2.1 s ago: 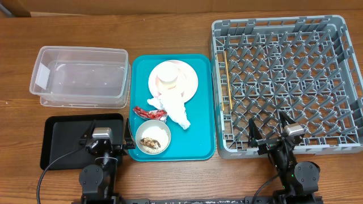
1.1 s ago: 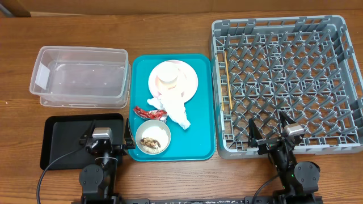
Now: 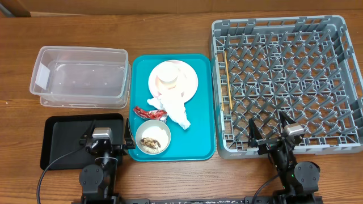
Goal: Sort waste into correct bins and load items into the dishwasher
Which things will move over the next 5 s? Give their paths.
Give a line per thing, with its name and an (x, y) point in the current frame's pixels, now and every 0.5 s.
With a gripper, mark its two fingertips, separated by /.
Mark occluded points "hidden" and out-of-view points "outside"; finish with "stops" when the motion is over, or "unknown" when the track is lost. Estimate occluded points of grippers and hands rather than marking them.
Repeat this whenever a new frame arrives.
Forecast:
robot's left gripper: (97, 120)/(127, 120) (97, 120)/(127, 120) (99, 120)/(129, 119) (108, 116)/(137, 121) (112, 129)/(140, 129) (124, 127)/(149, 118) (133, 140)/(158, 130) (148, 134)/(172, 128) (161, 131)/(163, 131) (164, 130)/(172, 130) (165, 134)/(170, 135)

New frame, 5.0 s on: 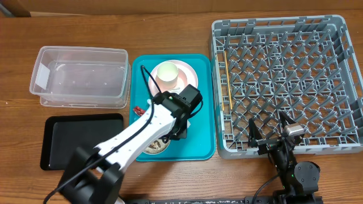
robot's left gripper: (165, 134)/(170, 135) (167, 136)/(170, 136) (162, 136)/(166, 136) (161, 130)/(178, 131) (166, 134)/(180, 135) (168, 136)/(177, 137) (172, 137)/(172, 137) (170, 134)/(174, 135) (171, 135)/(174, 135) (172, 135)/(174, 135) (170, 140)/(170, 140)

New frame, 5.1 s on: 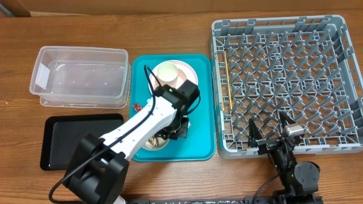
grey-white bowl: (153, 134) (121, 126) (91, 122) (82, 127) (71, 133) (76, 127) (85, 119) (86, 117) (81, 118) (84, 118) (96, 122)
rice with brown food scraps: (153, 137) (120, 130) (91, 127) (82, 133) (75, 147) (77, 150) (81, 150) (82, 149) stops
robot's left gripper: (170, 137)/(170, 137) (145, 121)/(145, 121) (103, 112)/(103, 112) (87, 118)/(87, 118) (68, 128)/(68, 128) (69, 128)/(69, 128) (86, 118)/(86, 118) (85, 115)/(85, 115) (80, 117)/(80, 117) (80, 116)/(80, 116) (92, 121)/(92, 121)

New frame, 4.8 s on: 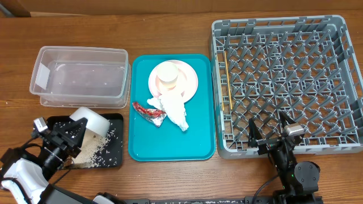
grey-white bowl: (90, 122) (105, 122) (142, 129) (150, 133) (153, 134) (156, 135) stops
robot's left gripper: (85, 119)/(85, 119) (104, 117)/(104, 117) (150, 125)/(150, 125) (170, 135)/(170, 135) (171, 136)/(174, 135) (163, 119)/(171, 118) (138, 112)/(148, 105) (141, 115)/(148, 110) stops

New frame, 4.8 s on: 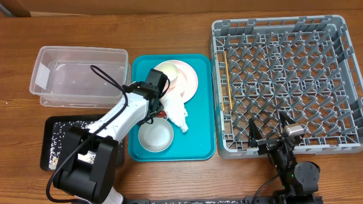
red foil wrapper: (151, 112) (151, 112) (146, 104) (113, 80) (100, 76) (98, 82) (96, 87) stops
crumpled white napkin: (171, 109) (171, 109) (171, 109) (171, 109) (171, 109) (171, 109) (171, 109) (171, 109) (173, 111) (174, 111) (167, 96)
robot's left gripper: (141, 115)/(148, 110) (145, 114)/(146, 114) (139, 99)/(140, 99) (111, 79)/(111, 79) (79, 77)/(80, 76) (101, 74)/(109, 64) (149, 103)/(162, 96) (159, 104)/(179, 101) (158, 108)/(177, 106) (165, 108)/(170, 108) (163, 94)/(163, 94)

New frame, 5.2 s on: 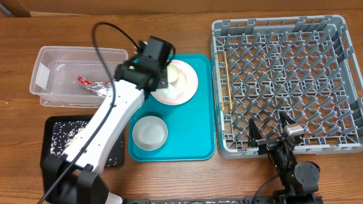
crumpled white napkin: (163, 86) (106, 65) (87, 80) hidden hidden (72, 82) stops
white cup: (169, 75) (169, 75) (169, 75) (169, 75) (169, 75) (169, 75) (169, 75) (169, 75) (169, 75) (172, 74) (177, 71)
robot's left gripper: (149, 76)/(149, 76) (88, 59)/(89, 59) (69, 79)/(77, 75) (74, 96)/(97, 85) (114, 110)/(133, 103) (147, 116)/(167, 115) (160, 90)/(180, 87) (153, 75)/(169, 66) (158, 81)/(166, 77) (162, 79)/(164, 77) (160, 67)/(160, 67)

